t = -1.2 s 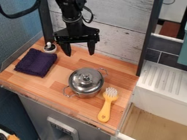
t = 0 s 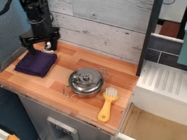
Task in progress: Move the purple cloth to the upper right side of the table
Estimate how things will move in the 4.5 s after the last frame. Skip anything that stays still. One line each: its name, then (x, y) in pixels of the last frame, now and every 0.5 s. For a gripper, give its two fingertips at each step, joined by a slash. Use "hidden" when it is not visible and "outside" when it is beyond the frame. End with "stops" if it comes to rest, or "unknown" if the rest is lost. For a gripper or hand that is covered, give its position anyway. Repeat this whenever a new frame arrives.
purple cloth: (36, 63) (36, 63) (36, 63) (42, 67) (49, 71) (63, 68) (73, 65) (83, 63) (89, 63) (90, 64)
steel pot with lid: (86, 83) (86, 83) (86, 83) (86, 83) (86, 83) (86, 83) (87, 83) (90, 84) (92, 86) (93, 86)
black robot gripper: (34, 54)/(55, 51) (29, 61)/(48, 57) (24, 67)/(42, 64) (30, 71)/(49, 68) (37, 74)/(55, 71) (53, 69)/(71, 67) (67, 65)/(84, 63) (79, 65)/(96, 65) (92, 68)/(110, 69) (93, 64)/(113, 65)

